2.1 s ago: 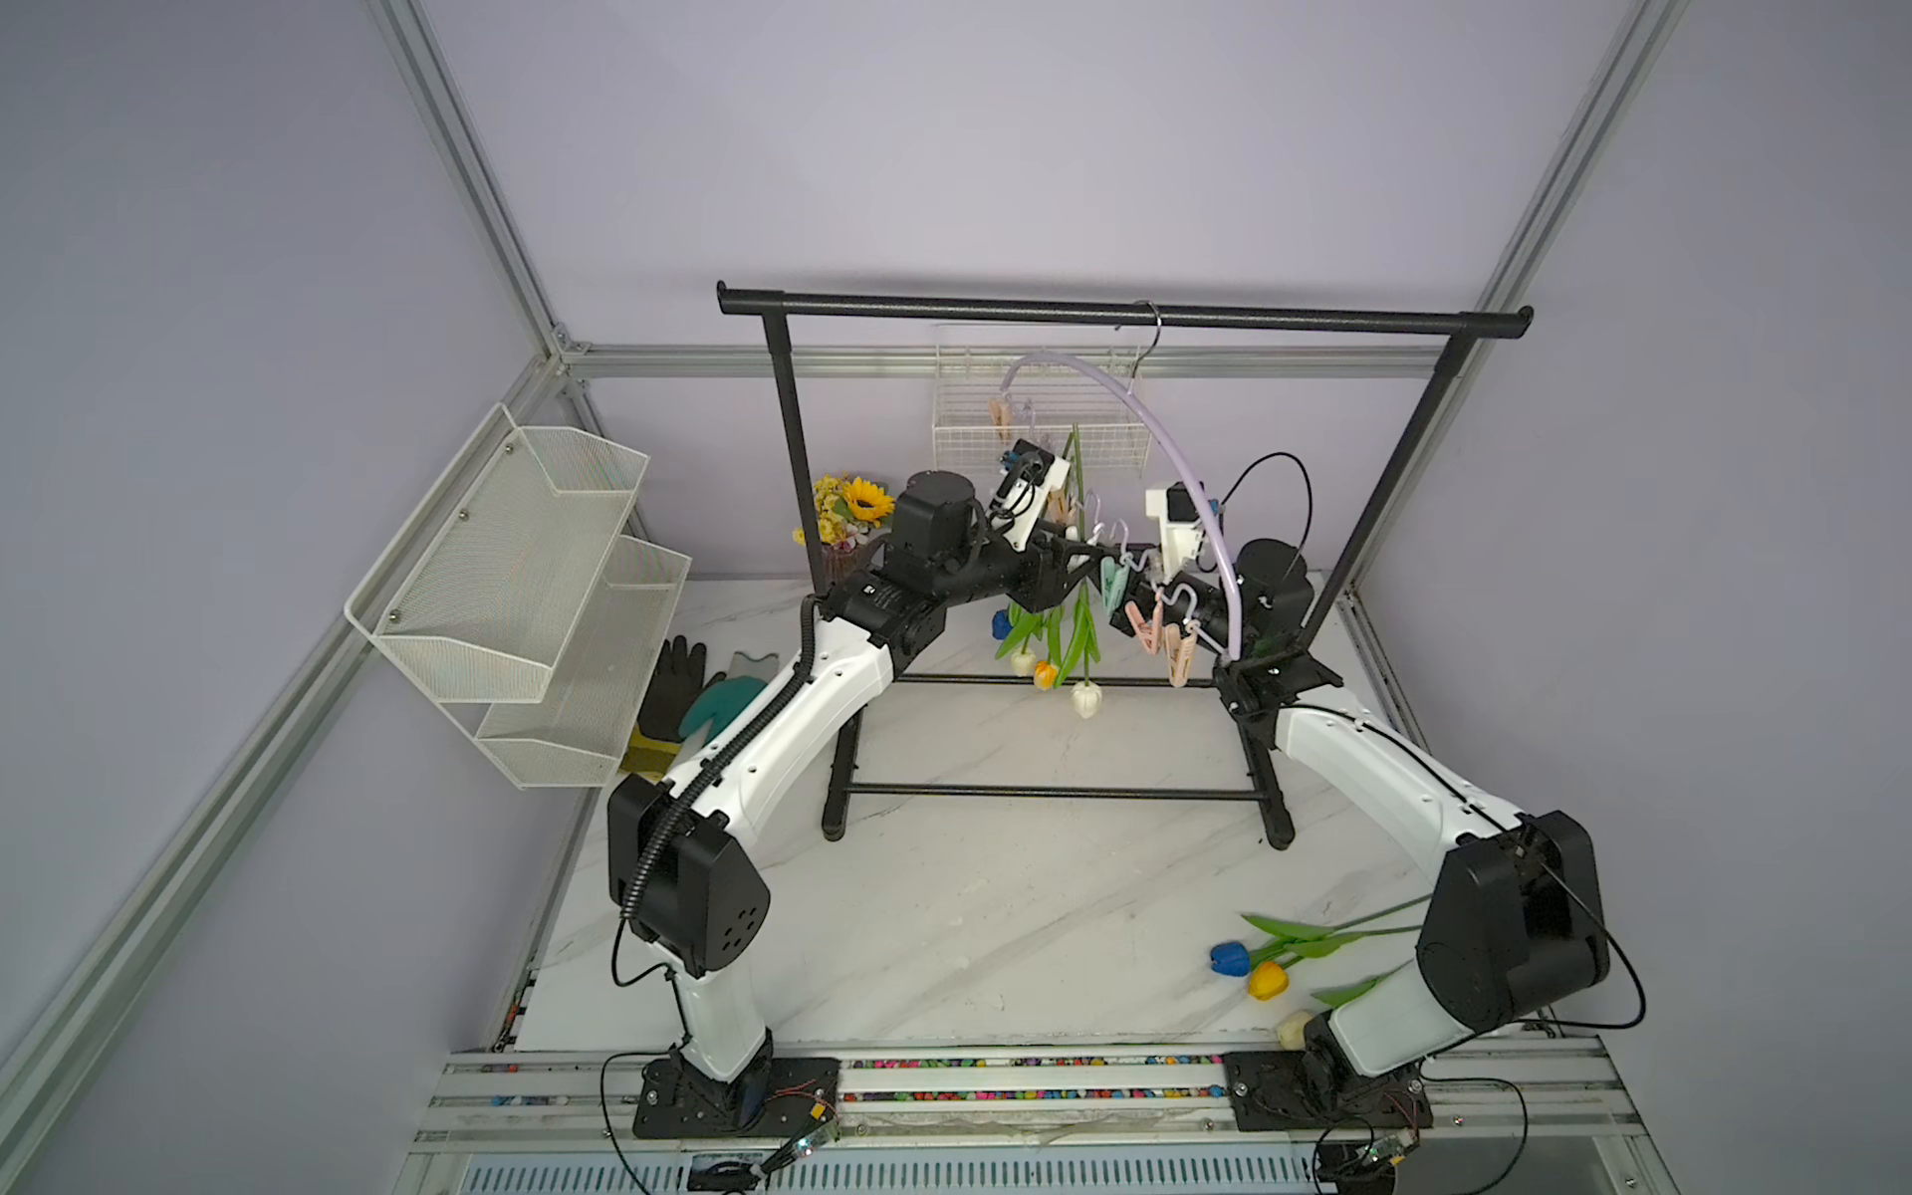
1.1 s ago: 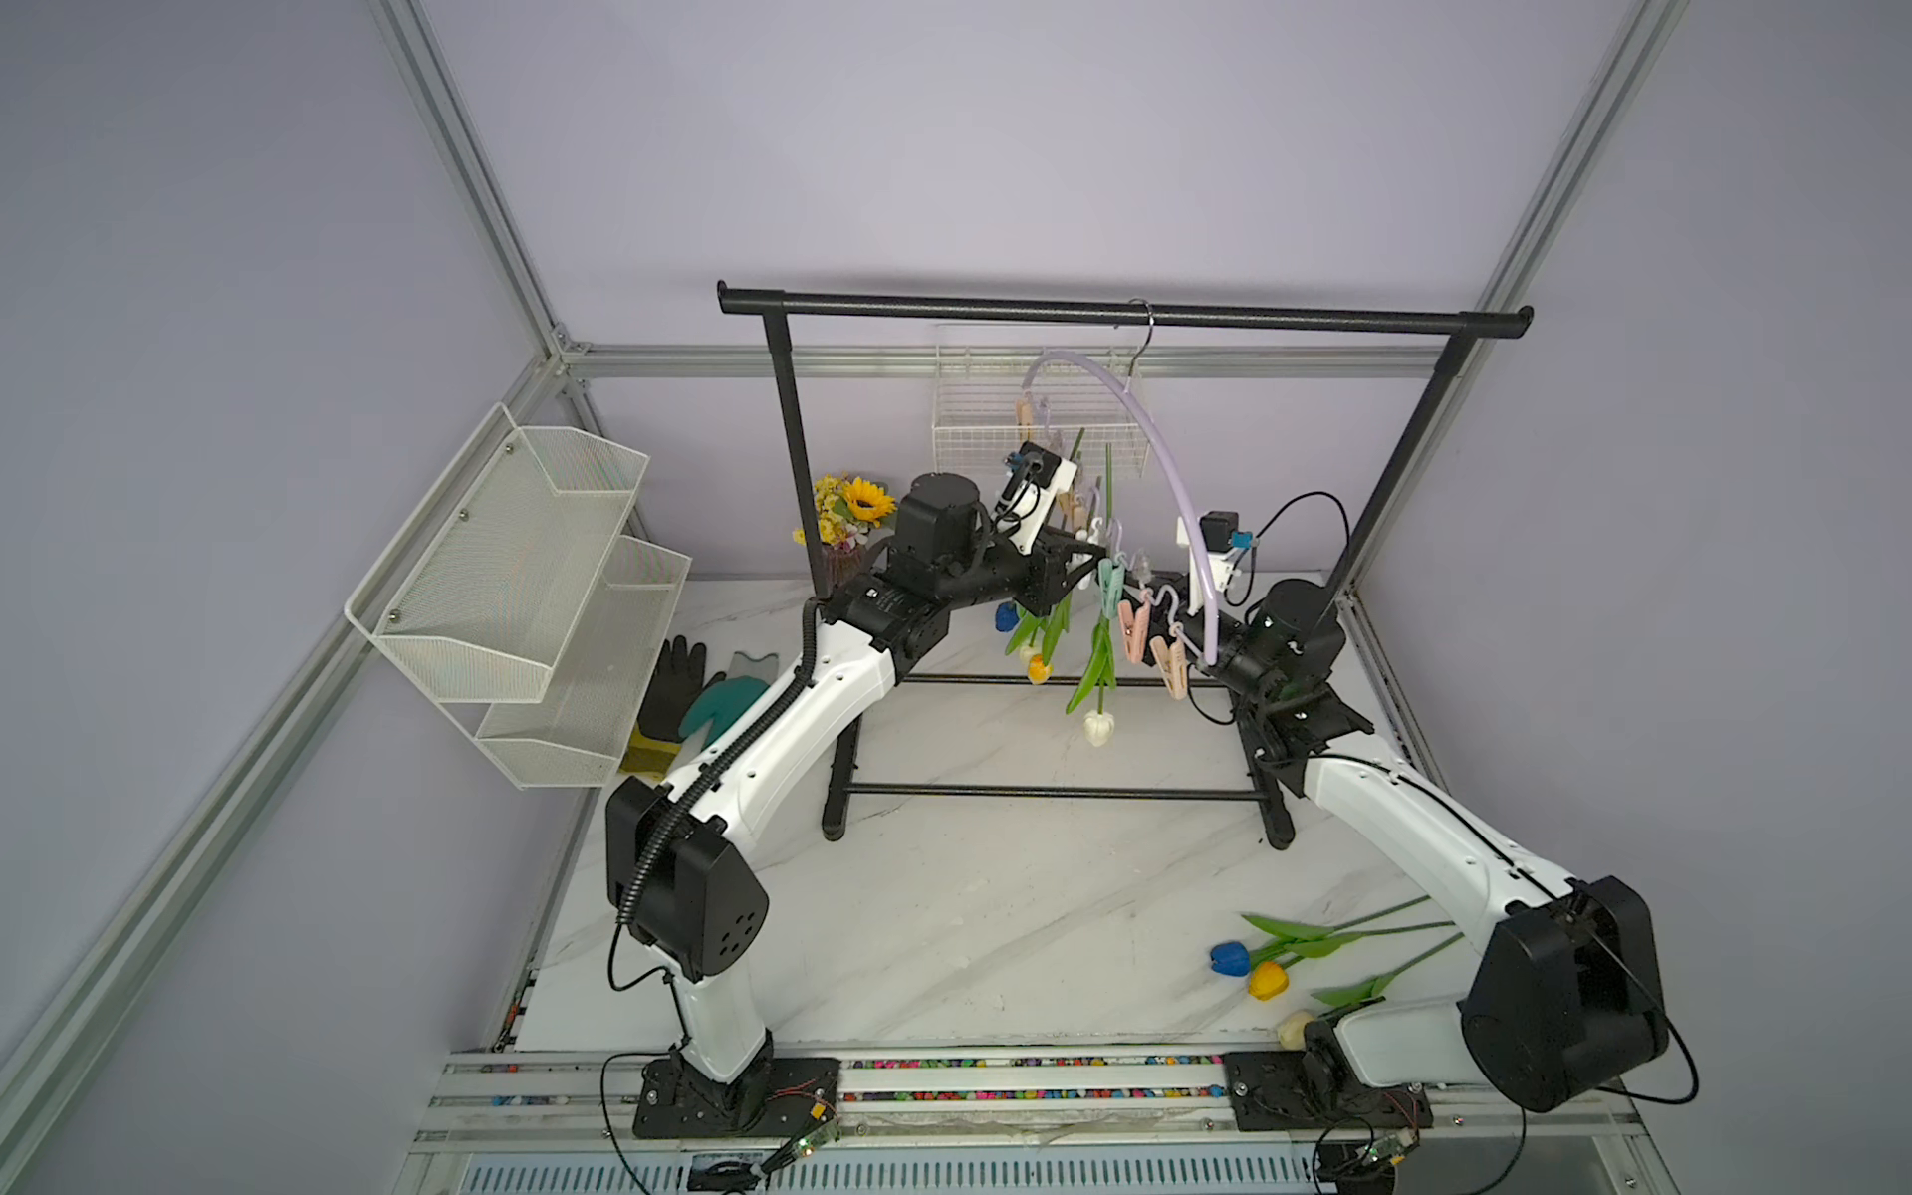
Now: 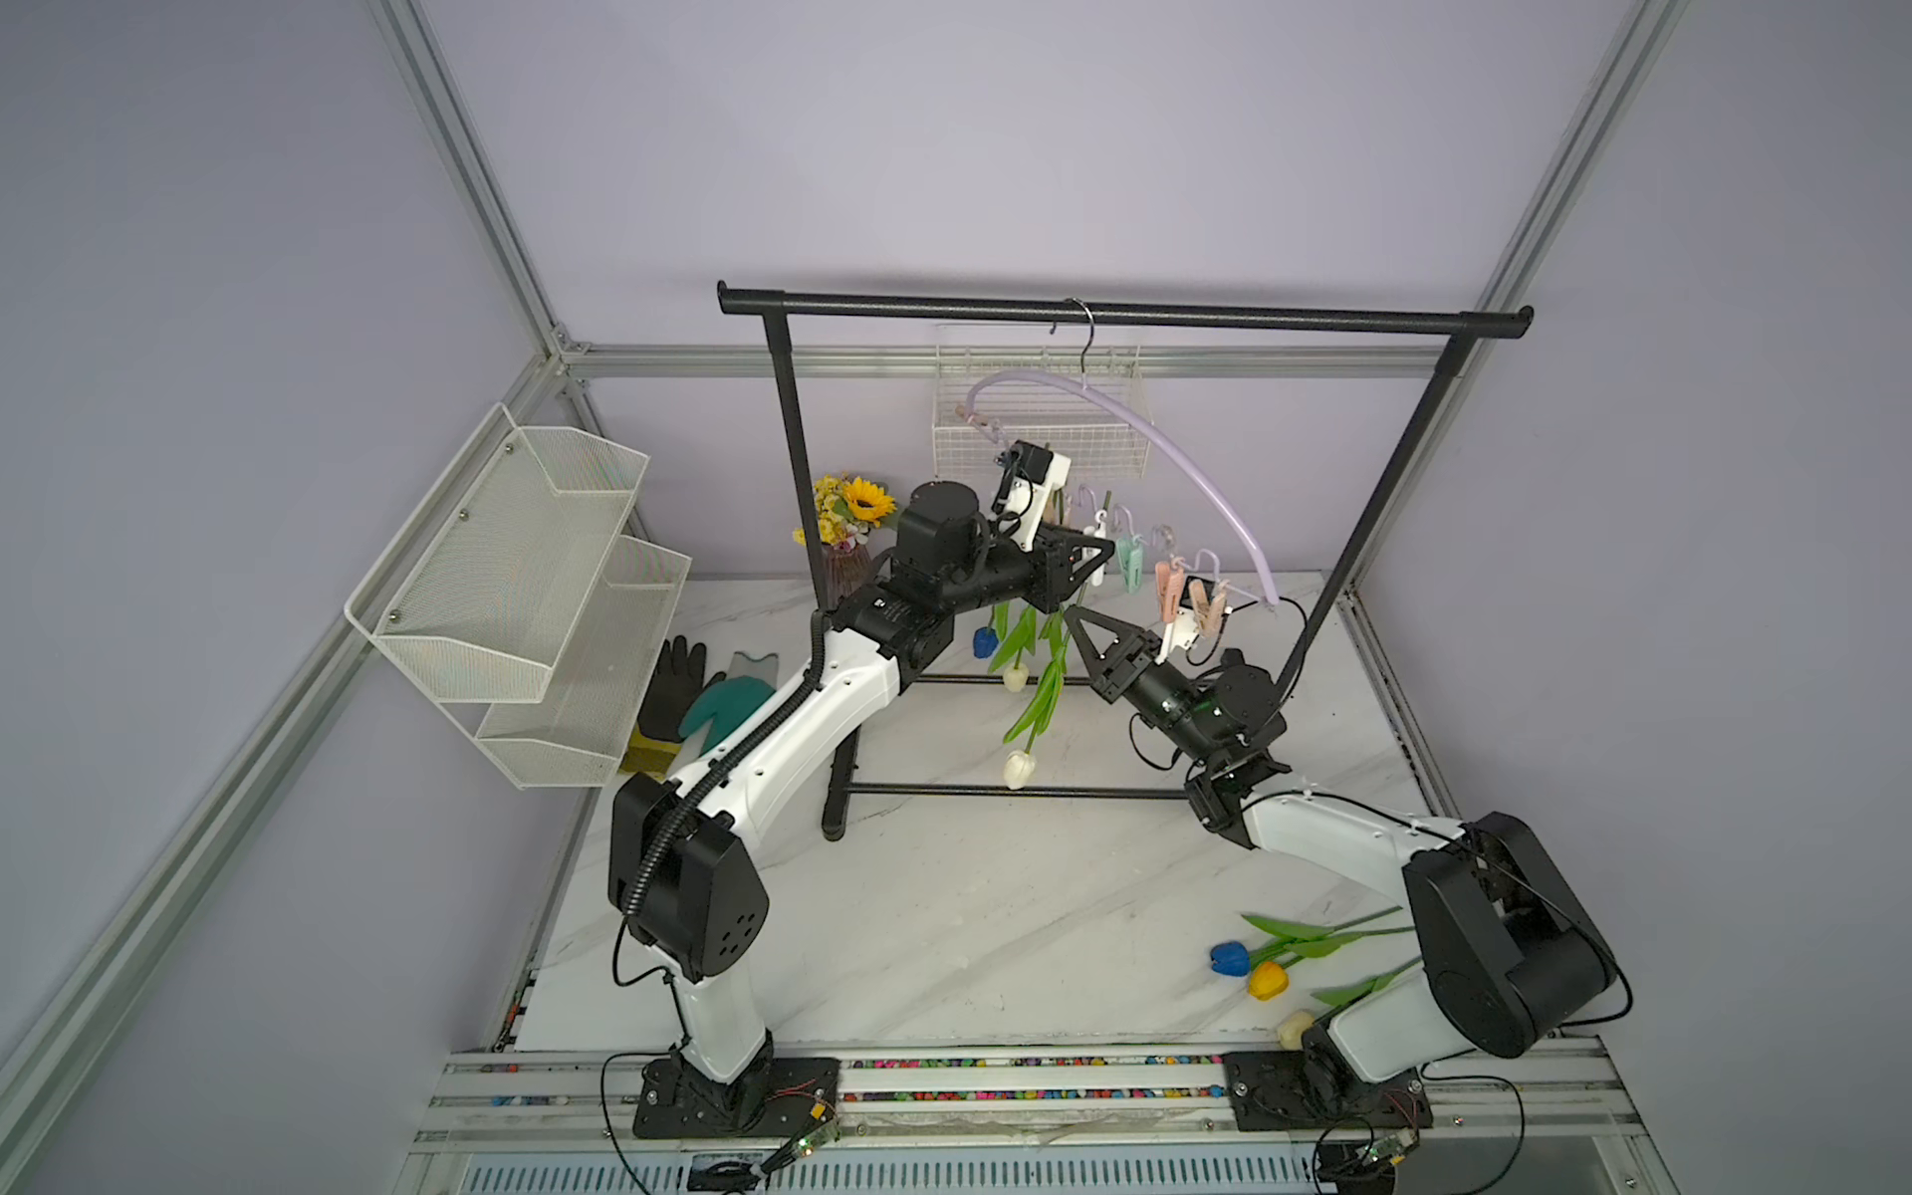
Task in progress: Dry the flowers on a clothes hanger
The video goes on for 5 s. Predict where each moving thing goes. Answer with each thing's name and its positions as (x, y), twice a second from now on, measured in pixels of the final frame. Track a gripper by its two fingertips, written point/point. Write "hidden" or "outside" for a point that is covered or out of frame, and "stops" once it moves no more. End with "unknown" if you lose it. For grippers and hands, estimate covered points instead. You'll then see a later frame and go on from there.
purple clothes hanger with pegs: (1132, 487) (1132, 487) (1132, 487) (1131, 488) (1119, 495) (1096, 508) (1081, 520) (1067, 523) stops
white tulip: (1040, 699) (1040, 695) (1038, 693) (1037, 695) (1044, 684) (1050, 658) (1038, 652) (1031, 639) stops
left gripper: (1114, 541)/(1114, 550) (1112, 541)/(1112, 550) (1111, 541)/(1111, 550) (1115, 542)/(1114, 552) (1108, 543)/(1107, 559) (1083, 551)/(1081, 573) (1053, 579)/(1048, 597) (971, 618)/(968, 642) stops
right gripper: (1067, 606)/(1064, 612) (1070, 606)/(1068, 612) (1072, 605)/(1070, 612) (1072, 605)/(1068, 614) (1076, 606)/(1067, 617) (1102, 614)/(1088, 633) (1158, 645)/(1145, 677) (1225, 720)/(1210, 747) (1264, 769)/(1254, 801) (1304, 818)/(1297, 856) (1334, 857)/(1332, 899)

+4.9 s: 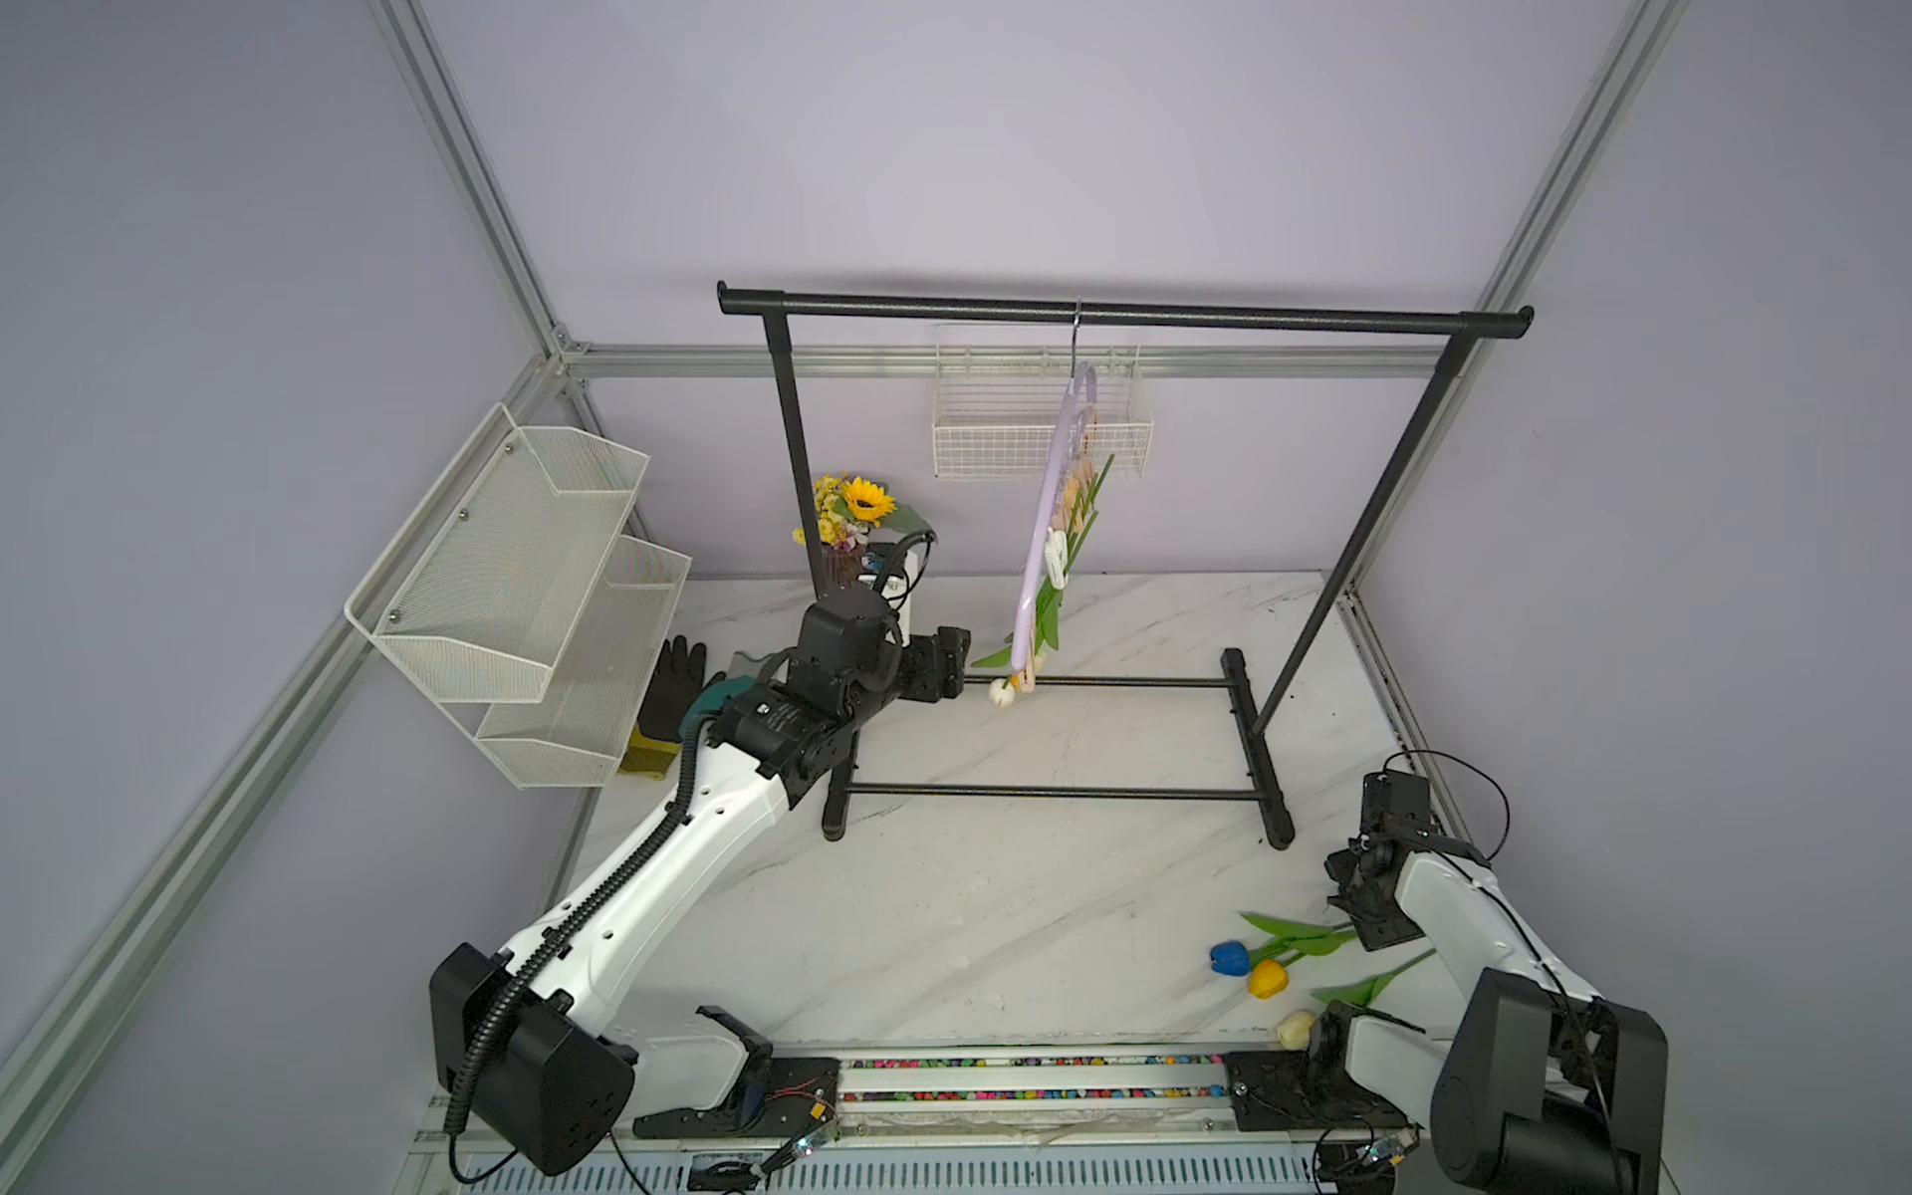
blue tulip: (1294, 944) (1288, 932) (1288, 930) (1288, 926) (1285, 923) (1285, 923) (1283, 906) (1281, 877) (1279, 848) (1264, 747) (1153, 701)
left gripper: (968, 630)/(965, 654) (971, 630)/(968, 654) (971, 630)/(968, 654) (971, 630)/(968, 654) (971, 633)/(968, 657) (974, 633)/(971, 657) (975, 632)/(972, 656) (976, 630)/(973, 654) (977, 628)/(974, 652) (991, 599)/(991, 615) (988, 565)/(1014, 597)
right gripper: (1335, 857)/(1332, 899) (1329, 856)/(1332, 897) (1325, 852)/(1332, 895) (1323, 848)/(1332, 893) (1326, 869)/(1332, 890) (1329, 881)/(1332, 890) (1331, 858)/(1334, 867) (1335, 820)/(1338, 829) (1338, 781)/(1341, 790) (1331, 638)/(1329, 644) (1169, 582)/(1169, 590)

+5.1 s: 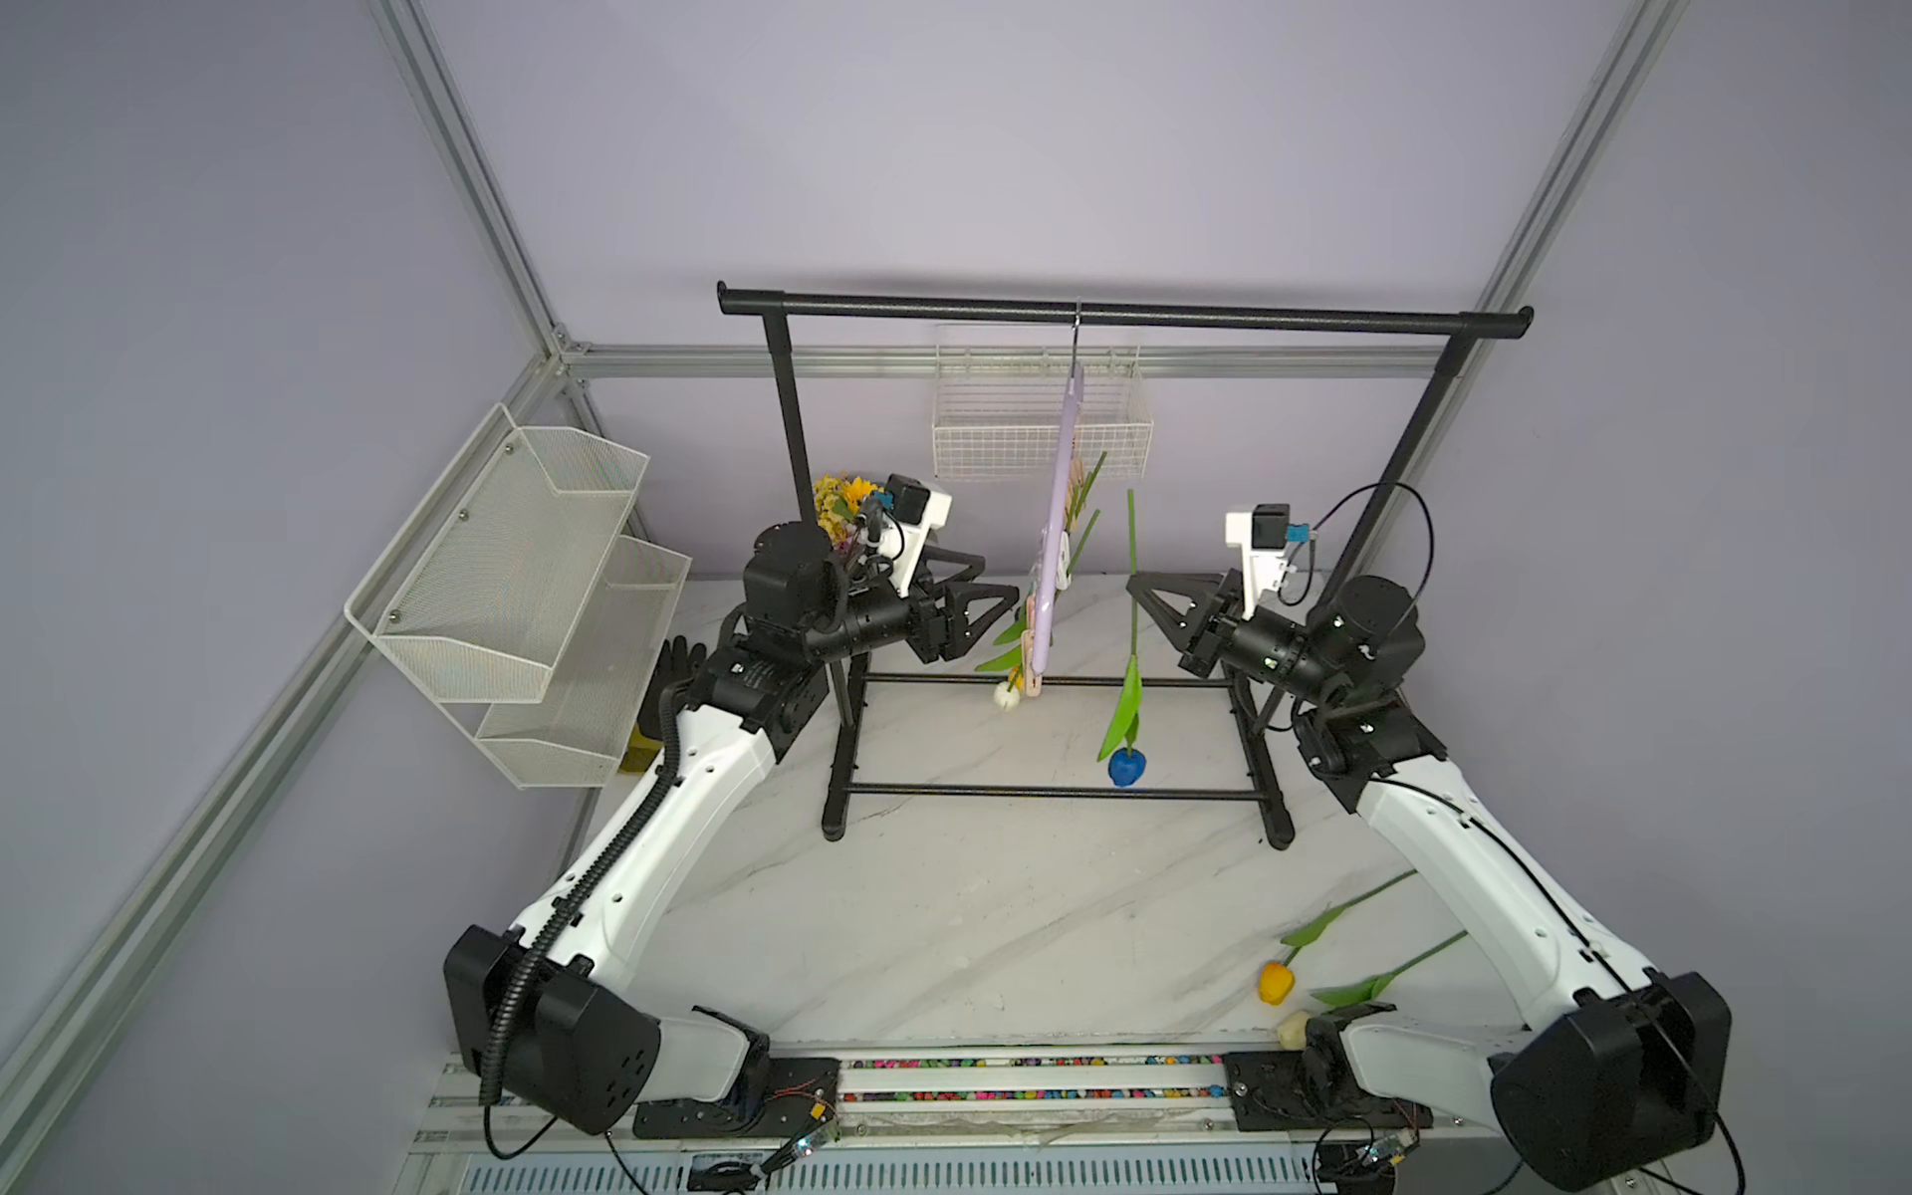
blue tulip: (1126, 696) (1073, 712) (1061, 708) (1058, 708) (1058, 708) (1058, 708) (1058, 708) (1055, 713) (1048, 728) (1043, 741) (1041, 748)
left gripper: (986, 559)/(1019, 595) (1017, 572)/(1034, 606) (1031, 568)/(1036, 605) (1035, 562)/(1042, 600) (1038, 562)/(1049, 596) (1050, 568)/(1057, 595) (1064, 576)/(1065, 592) (1071, 580)/(1071, 589) (1074, 573)/(1074, 582) stops
right gripper: (1129, 577)/(1129, 586) (1072, 608)/(1072, 617) (1072, 609)/(1072, 618) (1074, 609)/(1074, 618) (1075, 609)/(1075, 618) (1075, 609)/(1075, 618) (1078, 609)/(1078, 618) (1079, 614)/(1079, 623) (1075, 626)/(1075, 635) stops

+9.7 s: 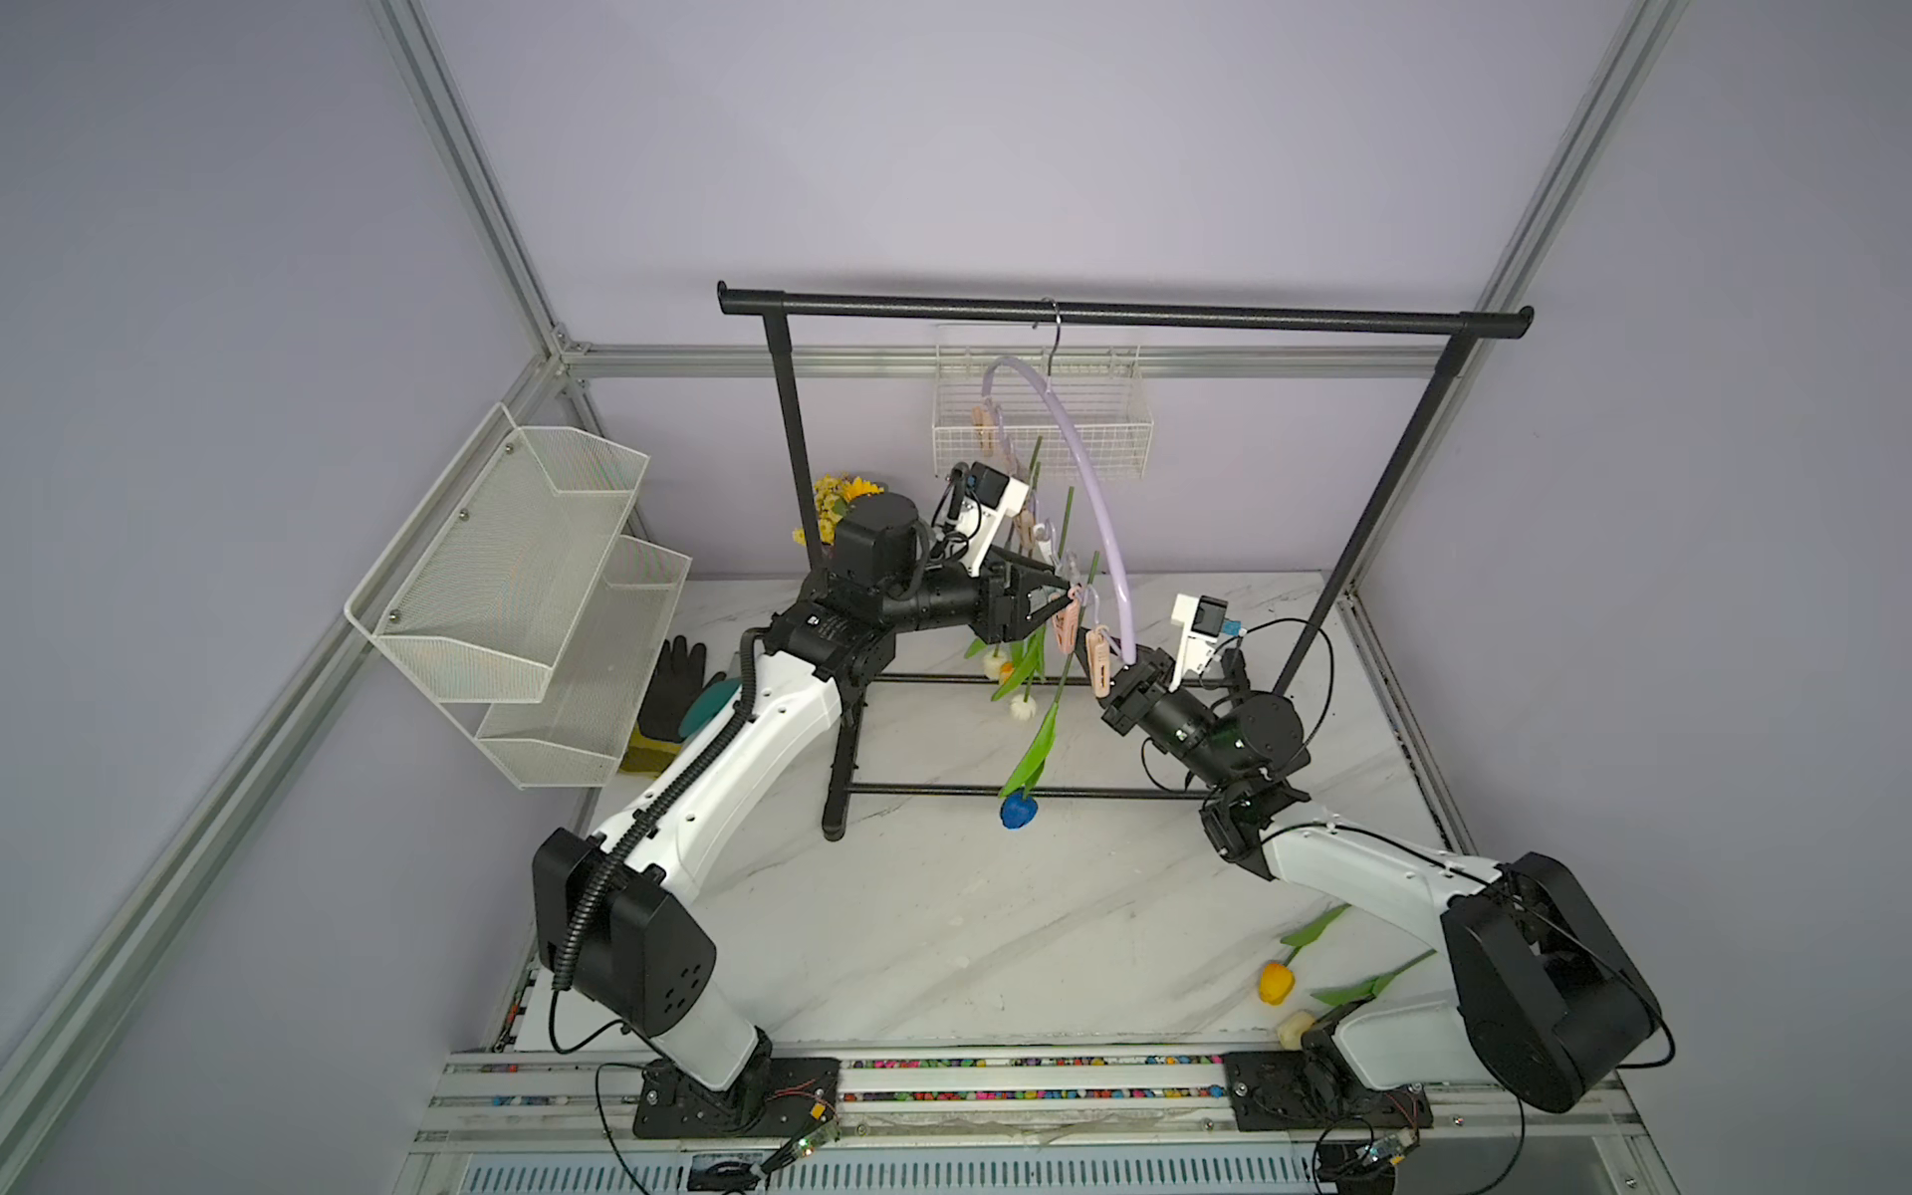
purple clothes hanger with pegs: (1070, 511) (1064, 511) (1064, 499) (1061, 483) (1056, 476) (1052, 478) (1049, 484) (1049, 487) (1049, 492) (1020, 508) (1005, 517)
white tulip: (1025, 645) (1016, 645) (1016, 636) (1011, 643) (1012, 638) (1004, 642) (1007, 637) (1004, 642) (999, 647) (982, 641) (986, 635)
blue tulip: (1040, 741) (1040, 741) (1040, 741) (1046, 741) (1046, 746) (1054, 739) (1043, 749) (1043, 752) (1043, 750) (1014, 664) (989, 692)
left gripper: (1064, 577)/(1072, 597) (1061, 583)/(1064, 592) (1075, 562)/(1079, 574) (1084, 553)/(1085, 565) (1085, 552)/(1085, 562) (1082, 553)/(1082, 562) (1076, 555)/(1076, 564) (1075, 564)/(1075, 572) (1070, 567)/(1073, 584) (1020, 560)/(1023, 573) (986, 587)/(987, 601)
right gripper: (1075, 630)/(1072, 639) (1075, 630)/(1072, 639) (1075, 627)/(1072, 636) (1087, 632)/(1084, 641) (1078, 633)/(1075, 642) (1095, 628)/(1092, 637) (1074, 633)/(1071, 642) (1070, 633)/(1067, 642) (1072, 636)/(1064, 645) (1101, 634)/(1084, 648) (1173, 672)/(1157, 708)

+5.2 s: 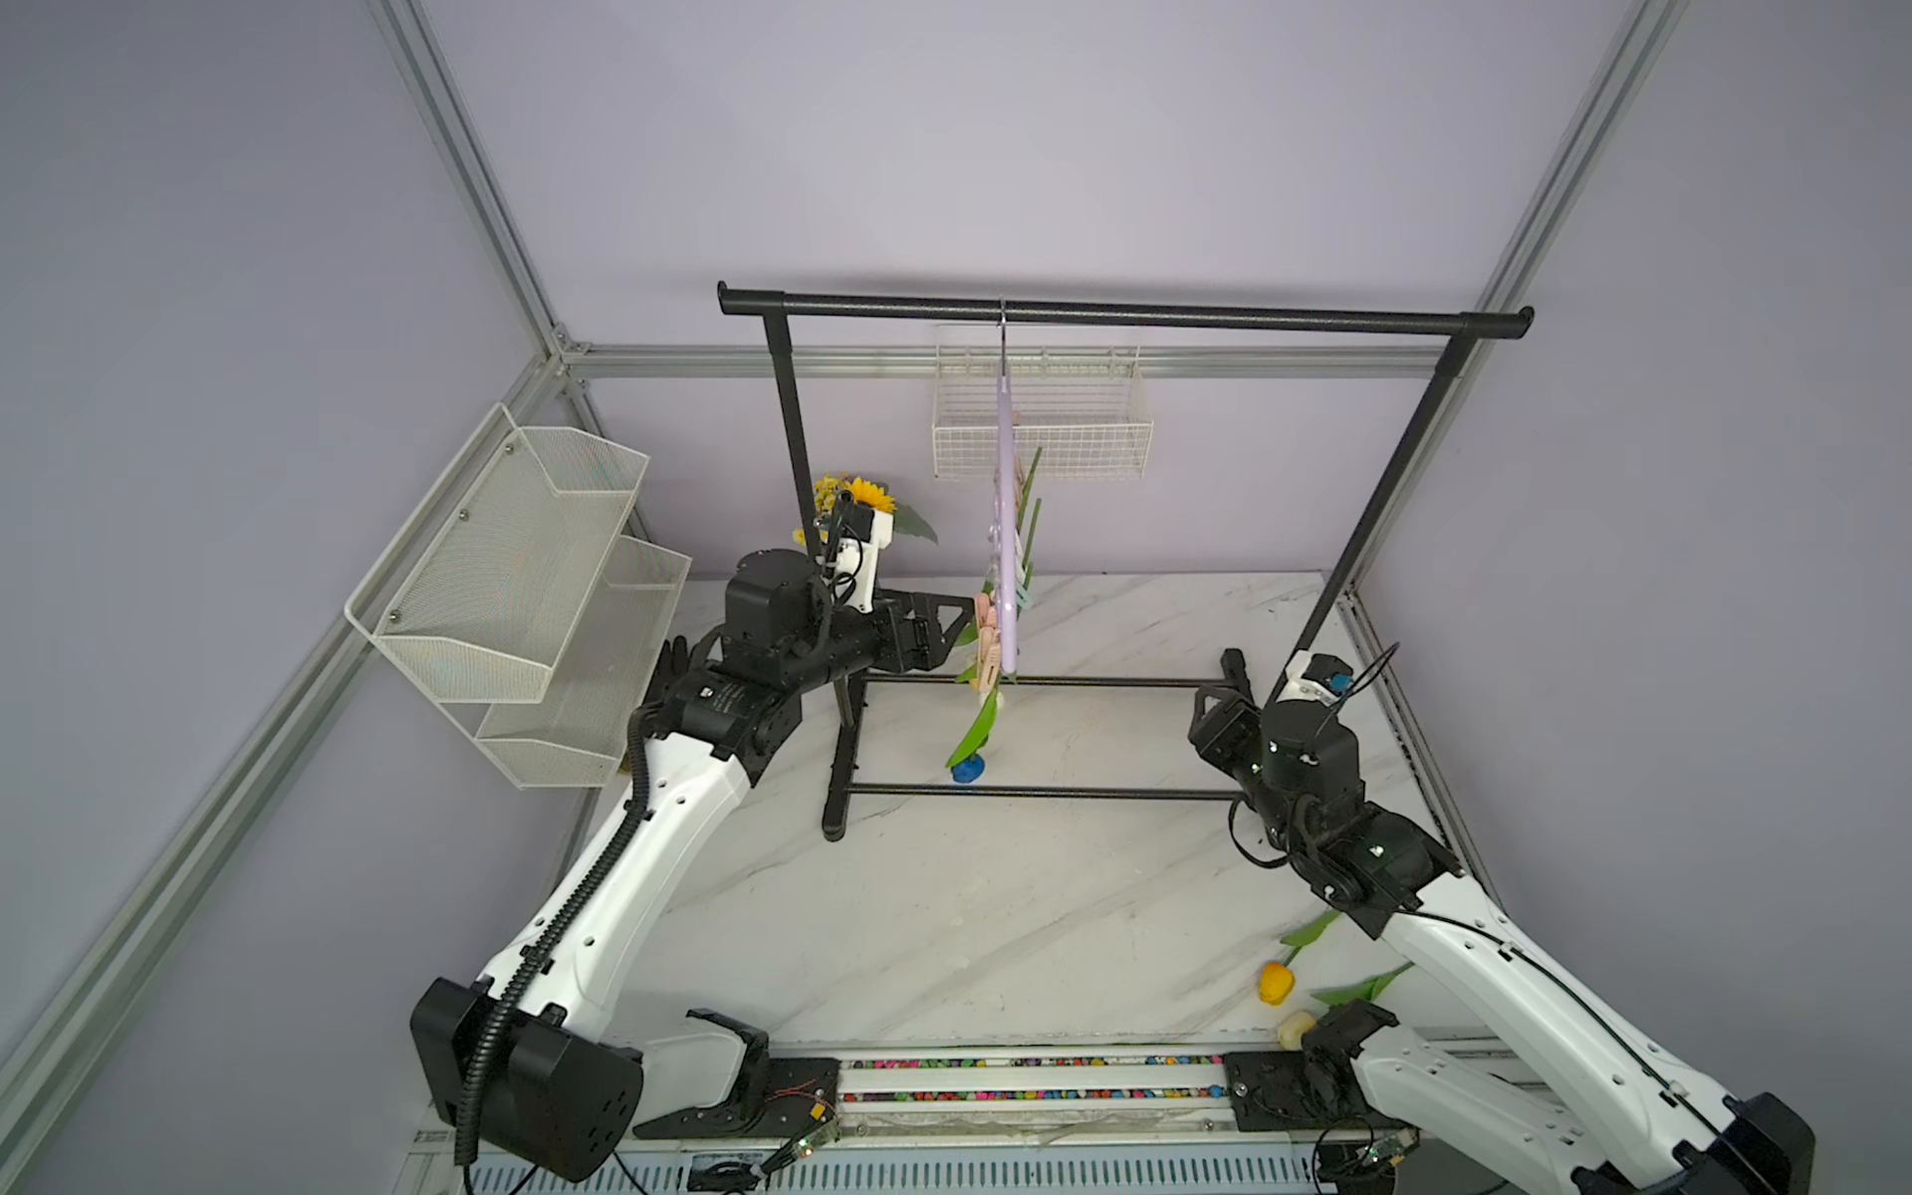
blue tulip: (980, 711) (949, 677) (966, 675) (971, 681) (968, 684) (975, 679) (983, 684) stops
yellow tulip: (1306, 941) (1306, 941) (1306, 941) (1306, 940) (1304, 936) (1287, 899) (1275, 809) (1222, 747) (1158, 704) (1082, 712) (1067, 714)
left gripper: (974, 600)/(974, 615) (929, 609)/(932, 635) (912, 609)/(915, 636) (922, 611)/(925, 633) (932, 612)/(935, 627) (934, 612)/(937, 627) (956, 608)/(960, 621) (952, 594)/(982, 618) (956, 587)/(1003, 620) (982, 598)/(1023, 633) (1004, 600)/(1037, 633)
right gripper: (1204, 690)/(1189, 735) (1296, 782)/(1284, 799) (1303, 833)/(1307, 873) (1315, 846)/(1322, 885) (1323, 853)/(1329, 888) (1320, 830)/(1326, 842) (1313, 731)/(1309, 740) (1236, 666)/(1233, 675) (1152, 623)/(1150, 632) (1072, 640)/(1072, 649) (1061, 648)/(1061, 660)

